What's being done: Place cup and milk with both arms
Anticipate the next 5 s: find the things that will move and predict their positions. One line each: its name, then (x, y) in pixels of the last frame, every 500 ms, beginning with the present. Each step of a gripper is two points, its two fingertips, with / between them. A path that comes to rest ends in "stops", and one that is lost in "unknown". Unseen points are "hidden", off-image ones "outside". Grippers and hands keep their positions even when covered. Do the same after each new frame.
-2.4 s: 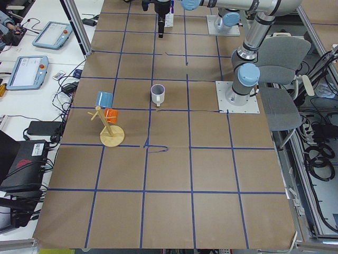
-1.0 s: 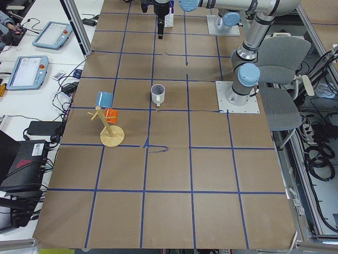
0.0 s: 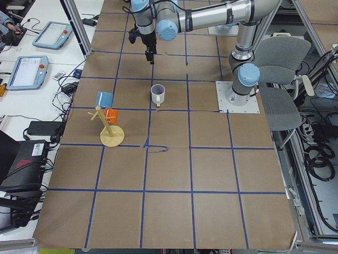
white mug: (158, 94) (158, 94) (158, 94) (158, 93) (156, 81) (155, 69) (163, 60) (172, 50) (177, 47) (178, 48) (178, 49)
left gripper: (152, 64)/(152, 61) (153, 80)/(153, 76) (154, 91)/(154, 87) (156, 89)/(156, 87) (155, 76)/(155, 74) (154, 64)/(154, 62) (162, 54)/(162, 52) (172, 45)/(171, 43) (175, 40)/(174, 38) (173, 39)/(172, 36) (169, 37)/(169, 34)

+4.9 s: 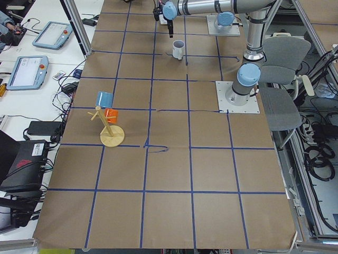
blue and white milk carton: (165, 11) (164, 16) (167, 21) (171, 27) (175, 33) stops
left gripper: (171, 38)/(171, 35) (165, 35)/(165, 32) (163, 35)/(163, 33) (161, 36)/(161, 34) stops
right gripper: outside (164, 5)/(164, 3) (167, 10)/(167, 8) (170, 16)/(170, 14) (174, 22)/(174, 20) (174, 23)/(174, 21) (173, 24)/(173, 21) (173, 24)/(173, 21) (170, 22)/(170, 19) (167, 19)/(167, 16) (164, 16)/(164, 13)

